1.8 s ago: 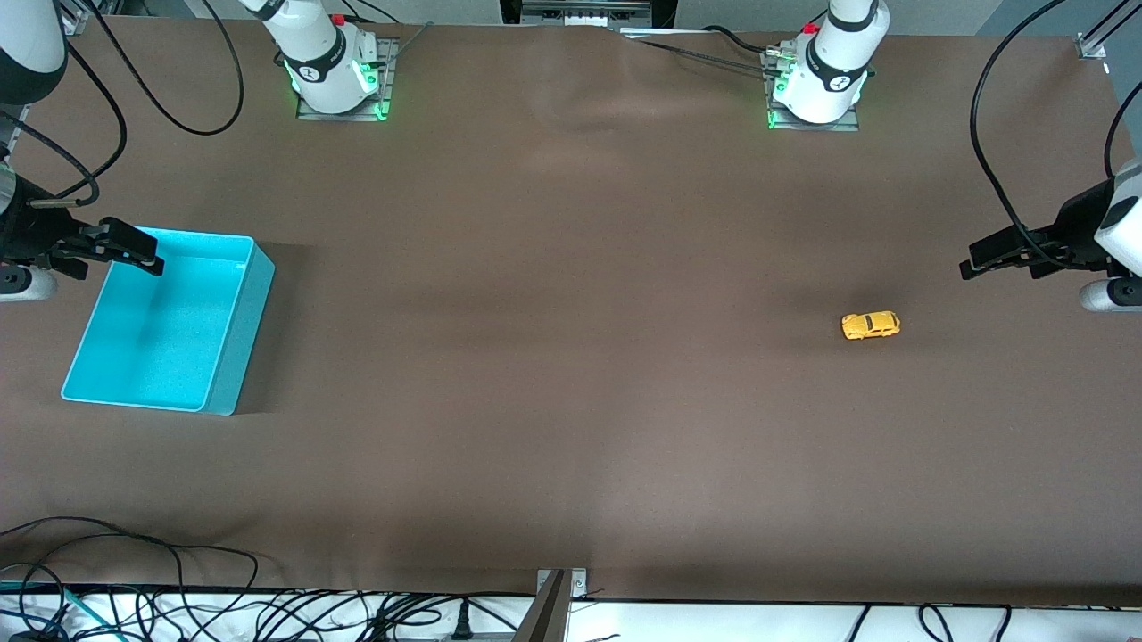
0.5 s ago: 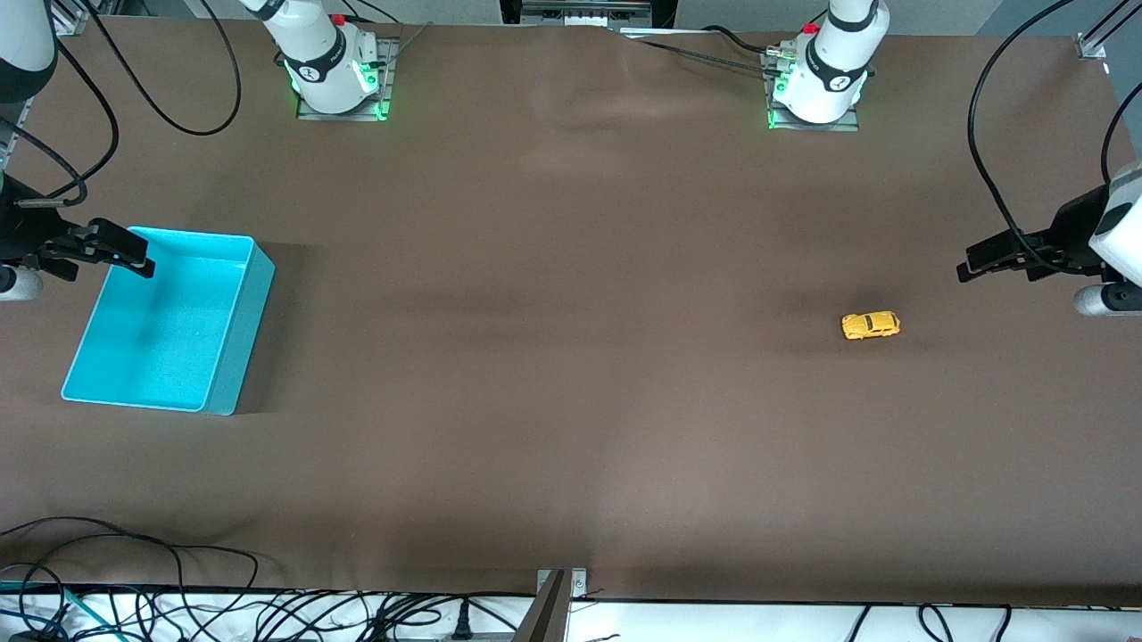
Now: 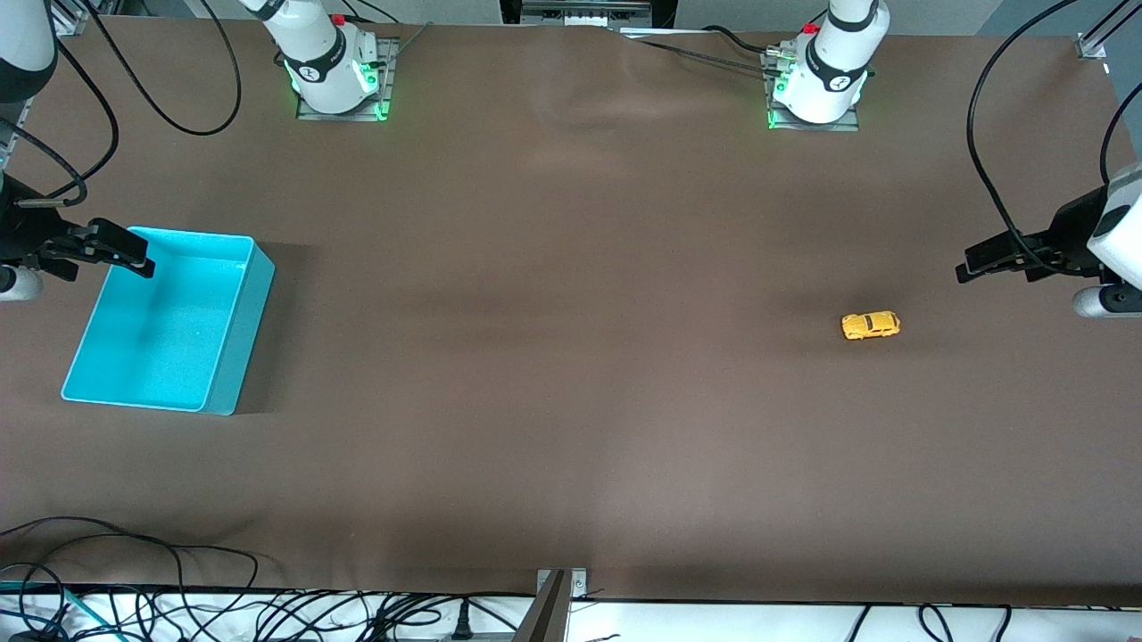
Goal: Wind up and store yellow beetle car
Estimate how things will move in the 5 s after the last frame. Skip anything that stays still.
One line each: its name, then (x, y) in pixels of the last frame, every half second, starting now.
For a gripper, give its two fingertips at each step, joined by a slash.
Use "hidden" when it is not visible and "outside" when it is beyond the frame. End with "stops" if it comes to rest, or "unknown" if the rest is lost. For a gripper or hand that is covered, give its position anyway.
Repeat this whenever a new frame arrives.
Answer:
robot's left gripper: (960, 275)/(1024, 274) (959, 276)/(1023, 275) (958, 277)/(1021, 276) (958, 277)/(1021, 276) (958, 277)/(1021, 276) (963, 299)/(1018, 279) (954, 349)/(985, 302) (927, 384)/(927, 330) (893, 375)/(890, 325) (881, 360)/(874, 314) (880, 355)/(870, 310)

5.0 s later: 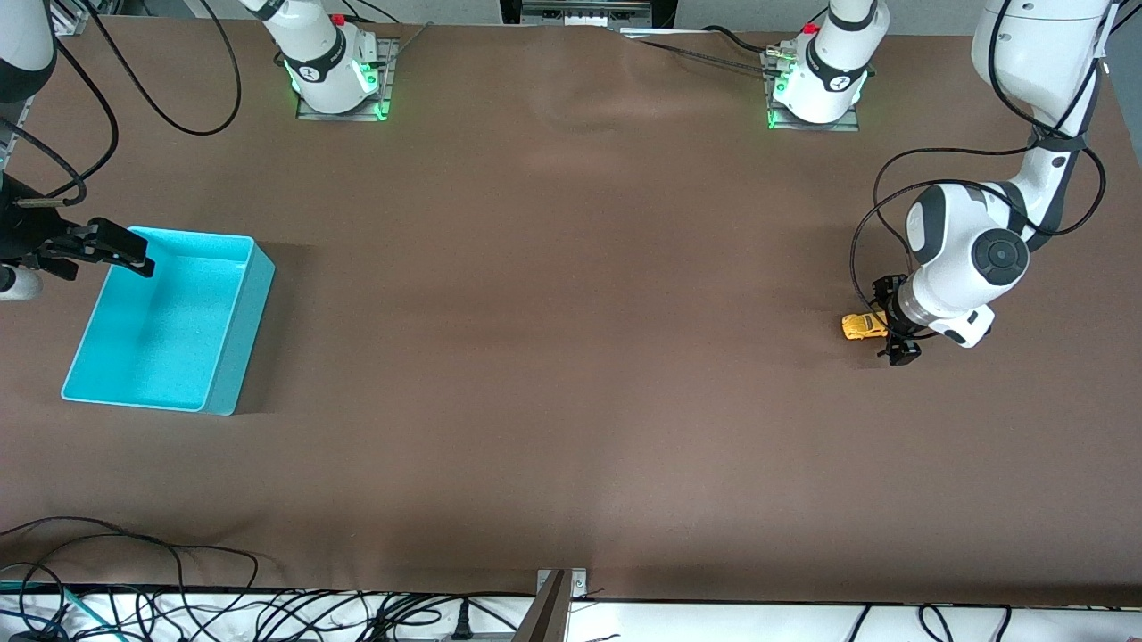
yellow beetle toy car: (871, 325) (871, 325) (871, 326) (871, 329) (851, 329) (822, 323) (829, 322) (859, 326) (887, 329) (896, 330) (886, 329)
robot's left gripper: (880, 354)/(870, 310) (880, 351)/(871, 307) (876, 349)/(868, 308) (873, 341)/(869, 321) (857, 340)/(855, 319) (815, 331)/(814, 311) (828, 331)/(826, 311) (857, 334)/(855, 313) (889, 337)/(888, 317) (899, 340)/(897, 319) (903, 352)/(899, 319)

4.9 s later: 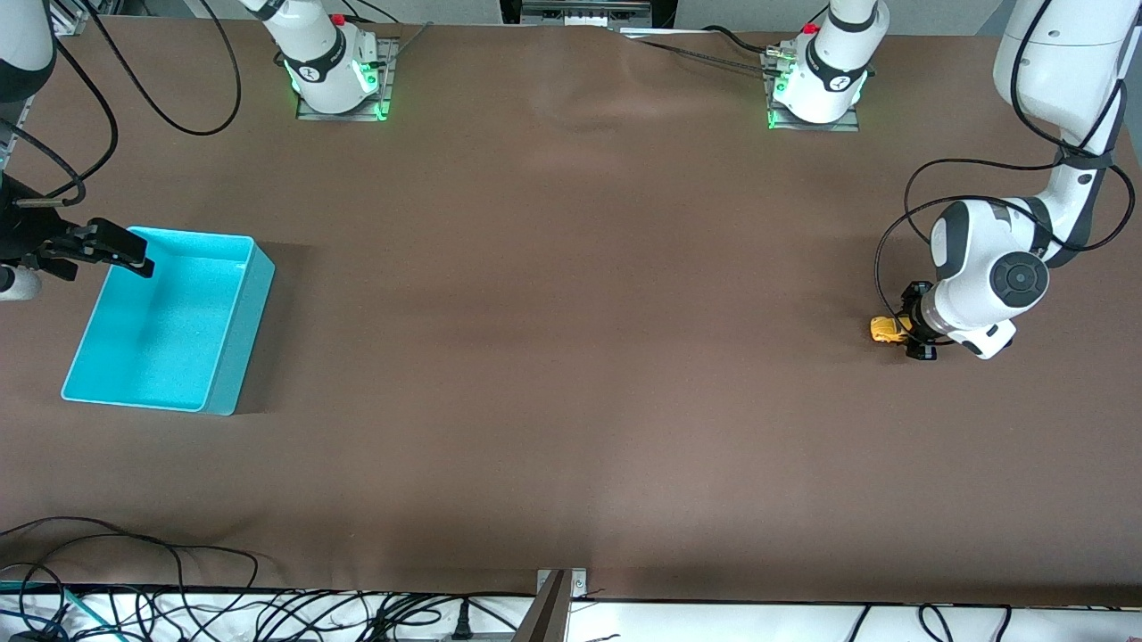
yellow beetle toy car: (897, 330) (861, 326) (792, 316) (620, 288) (449, 260) (342, 243) (315, 239) (288, 236) (273, 234) (273, 234) hidden
robot's left gripper: (900, 344)/(898, 319) (908, 361)/(904, 321) (906, 356)/(902, 315) (900, 349)/(902, 308) (918, 348)/(934, 305) (919, 339)/(942, 295) (922, 343)/(945, 299) (921, 343)/(943, 299) (910, 346)/(931, 302) (907, 353)/(927, 310) (905, 357)/(922, 312)
robot's right gripper: (77, 273)/(147, 270) (77, 273)/(147, 270) (77, 273)/(147, 270) (77, 273)/(147, 270) (77, 273)/(147, 270) (77, 273)/(147, 270) (77, 273)/(147, 270) (82, 274)/(151, 270) (119, 263)/(185, 256) (195, 275)/(258, 260) (262, 267)/(314, 241)

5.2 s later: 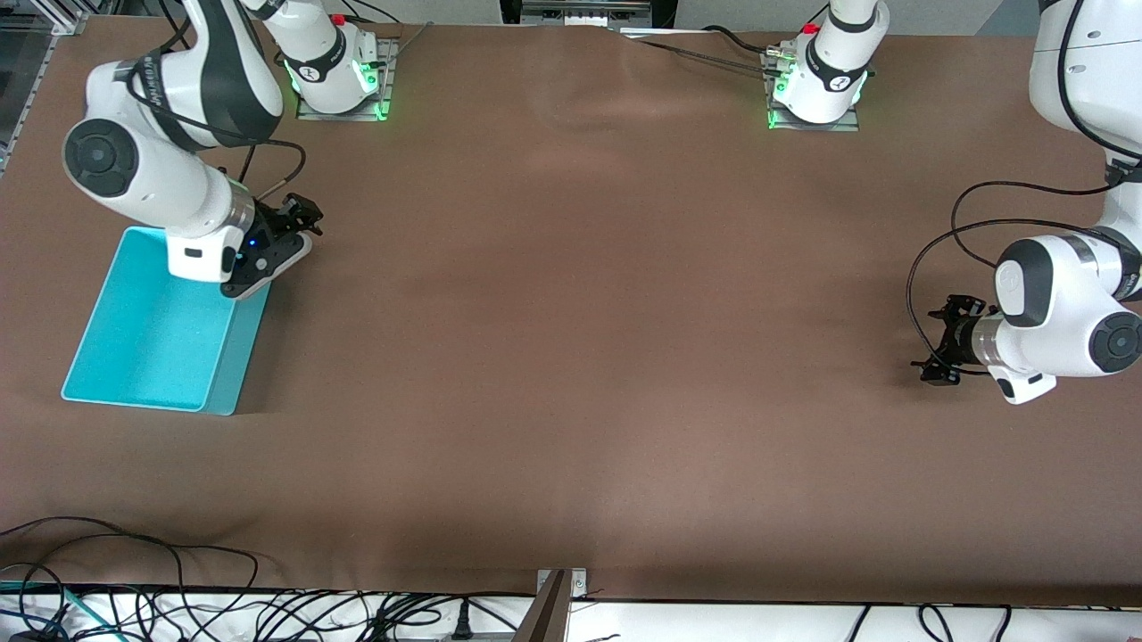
yellow beetle toy car: hidden hidden (273, 234) (273, 234) (273, 234) (273, 234) (273, 234) (273, 236) (263, 240) (242, 232) (208, 227)
turquoise plastic bin: (168, 321) (168, 321) (168, 321) (168, 321) (166, 322) (162, 323) (158, 324) (157, 325) (151, 331) stops
robot's left gripper: (914, 363)/(930, 317) (950, 396)/(969, 348) (969, 360)/(1013, 326) (975, 340)/(1029, 317) (967, 338)/(1022, 317) stops
robot's right gripper: (268, 264)/(313, 231) (276, 260)/(302, 216) (269, 274)/(281, 228) (285, 273)/(294, 229) (282, 264)/(287, 221) (270, 259)/(273, 216) (269, 254)/(271, 212) (274, 248)/(274, 227) (265, 255)/(264, 233) (240, 245)/(238, 222) (204, 240)/(202, 215)

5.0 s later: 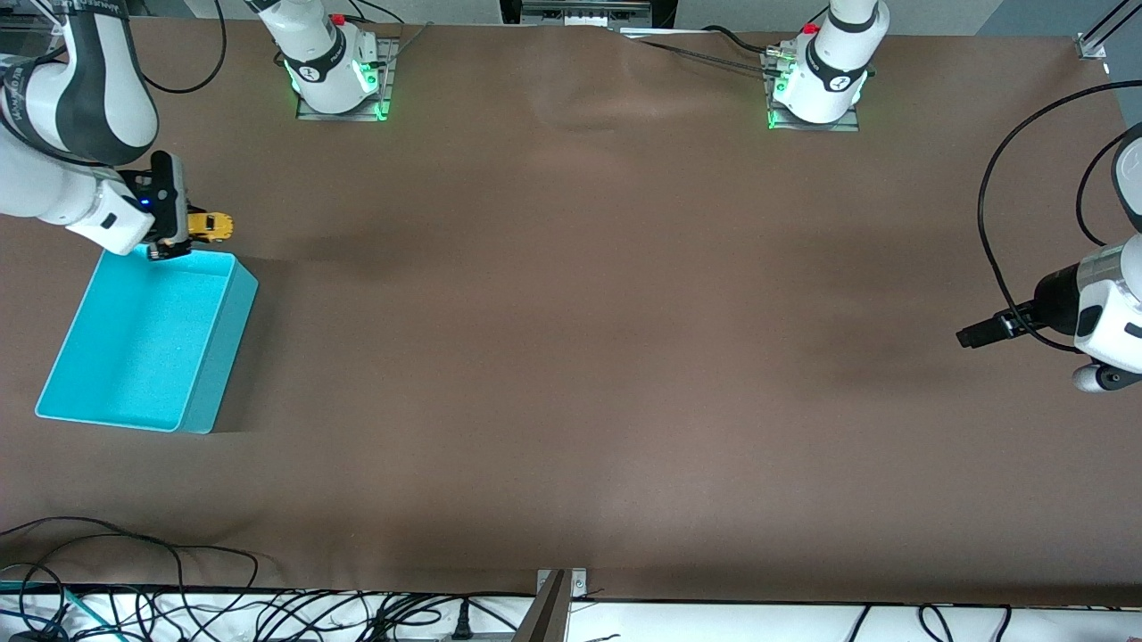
yellow beetle toy car: (205, 226) (152, 254) (180, 291) (184, 293) (185, 290) stops
robot's left gripper: (962, 338)/(1016, 318) (960, 338)/(1014, 318) (953, 334)/(1009, 316) (955, 333)/(1011, 316) (955, 333)/(1011, 316) (956, 333)/(1012, 316) (958, 332)/(1015, 315) (934, 329)/(993, 317) (901, 322)/(960, 315) (919, 319)/(982, 311) (918, 311)/(982, 304)
robot's right gripper: (199, 241)/(197, 216) (146, 271)/(143, 246) (180, 306)/(176, 284) (191, 307)/(187, 285) (187, 304)/(183, 282) (187, 299)/(183, 277) (180, 295)/(176, 269) (167, 308)/(158, 262) (166, 321)/(161, 272) (161, 325)/(167, 271) (132, 294)/(164, 238)

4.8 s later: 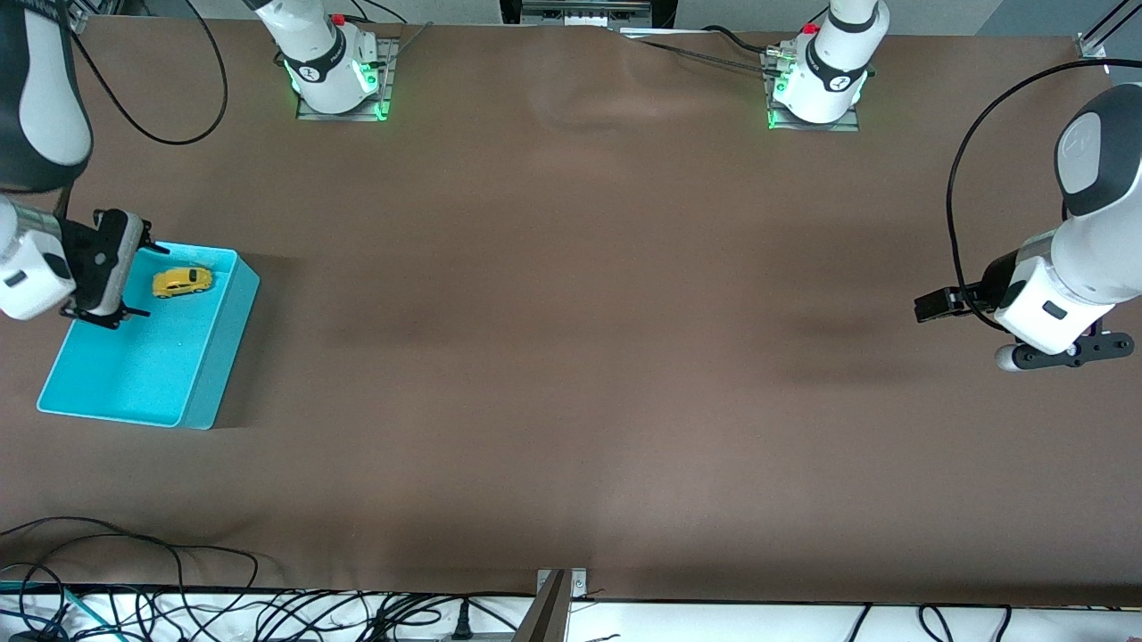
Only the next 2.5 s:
robot's right gripper: (144, 310)/(163, 253) (121, 277)/(168, 224) (125, 250)/(190, 224) (134, 242)/(200, 225) (125, 238)/(196, 226) (134, 246)/(204, 234)

